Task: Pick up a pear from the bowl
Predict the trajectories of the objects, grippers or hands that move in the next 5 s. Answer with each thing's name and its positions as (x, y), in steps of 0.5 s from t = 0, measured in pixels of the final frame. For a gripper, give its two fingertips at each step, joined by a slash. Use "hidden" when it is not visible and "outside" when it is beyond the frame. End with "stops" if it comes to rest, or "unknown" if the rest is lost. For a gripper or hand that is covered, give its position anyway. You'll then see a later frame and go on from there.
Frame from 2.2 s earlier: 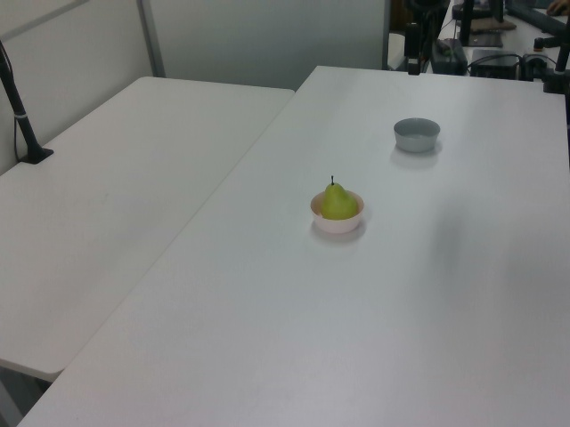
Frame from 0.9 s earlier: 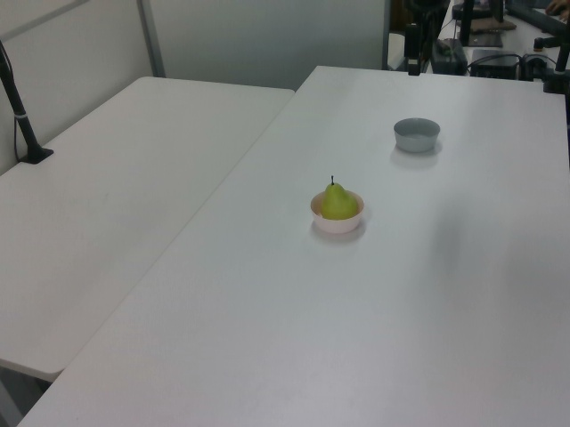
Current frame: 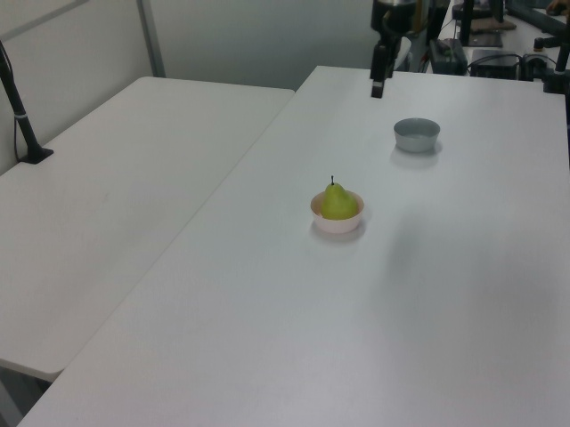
green pear: (338, 203) (338, 203) (338, 203) (338, 203) (338, 203) (338, 203) (338, 203) (336, 203) (337, 190) (339, 162) (346, 137)
gripper: (387, 78)/(378, 97) (359, 95)/(351, 115) (350, 136)/(342, 157) (349, 171)/(343, 193) (343, 189)/(337, 211) (341, 193)/(337, 214) (340, 194)/(336, 212) (339, 195)/(336, 214) (338, 183)/(334, 201) (343, 148)/(339, 166) (354, 127)/(349, 143)

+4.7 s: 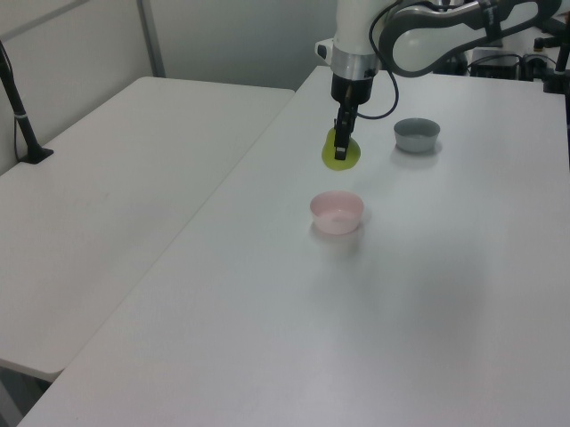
green pear: (340, 150) (349, 129) (349, 128) (342, 147) (342, 154) stops
gripper: (344, 141)/(340, 158) (360, 116)/(355, 132) (355, 117)/(348, 133) (349, 142)/(342, 158) (348, 147)/(341, 162) (348, 142)/(340, 162) (354, 120)/(345, 140) (378, 93)/(371, 114) (408, 64)/(399, 85) (414, 66)/(401, 86) (419, 68)/(407, 87)

